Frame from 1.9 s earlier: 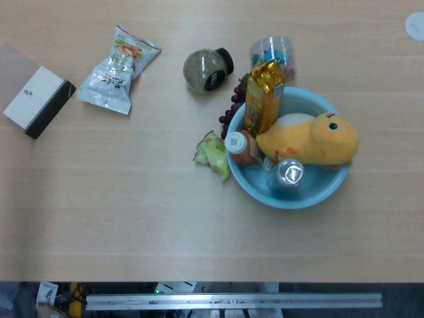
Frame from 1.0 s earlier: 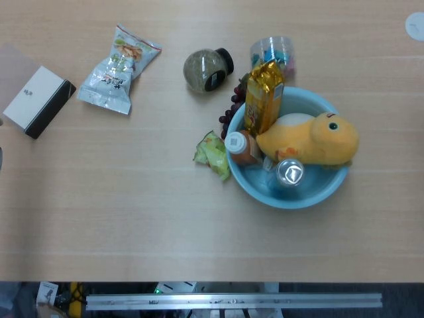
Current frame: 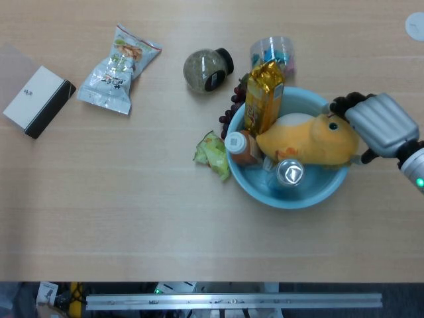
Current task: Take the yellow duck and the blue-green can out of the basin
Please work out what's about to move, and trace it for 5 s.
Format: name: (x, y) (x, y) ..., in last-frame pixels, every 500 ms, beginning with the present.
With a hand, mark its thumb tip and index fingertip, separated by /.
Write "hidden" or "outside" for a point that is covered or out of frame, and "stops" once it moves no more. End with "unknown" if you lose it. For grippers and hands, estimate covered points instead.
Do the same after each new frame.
yellow plush duck: (311, 140) (309, 141) (325, 126) (358, 100) (384, 81) (380, 80) (367, 76) (399, 101) (407, 110) stops
gold foil snack pack: (264, 98) (263, 99) (255, 91) (245, 80) (241, 70) stops
herb jar with black lid: (207, 70) (207, 70) (205, 68) (200, 63) (199, 56) stops
right robot hand: (350, 158)/(325, 111) (338, 156)/(319, 120) (352, 144)/(337, 109) (388, 124)/(378, 85) (413, 108)/(408, 69) (407, 105)/(401, 66) (390, 98)/(379, 50) (378, 111)/(359, 42) (354, 152)/(323, 100) (335, 182)/(295, 138) (319, 188)/(280, 148)

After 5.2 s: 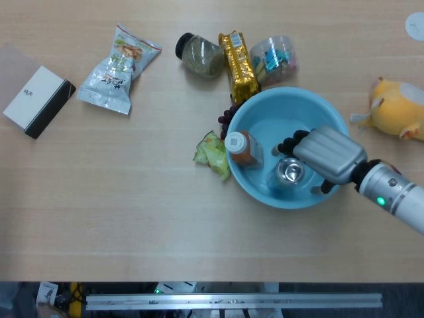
blue-green can: (286, 175) (286, 175) (290, 172) (312, 164) (353, 153) (375, 148) (380, 149) (372, 154) stops
right robot hand: (313, 190)/(274, 152) (303, 187)/(274, 159) (304, 182)/(280, 157) (326, 176)/(303, 148) (368, 167)/(348, 135) (389, 163)/(372, 130) (392, 162)/(376, 131) (384, 166)/(370, 134) (384, 168)/(371, 136) (391, 168)/(374, 133) (404, 165)/(384, 123)

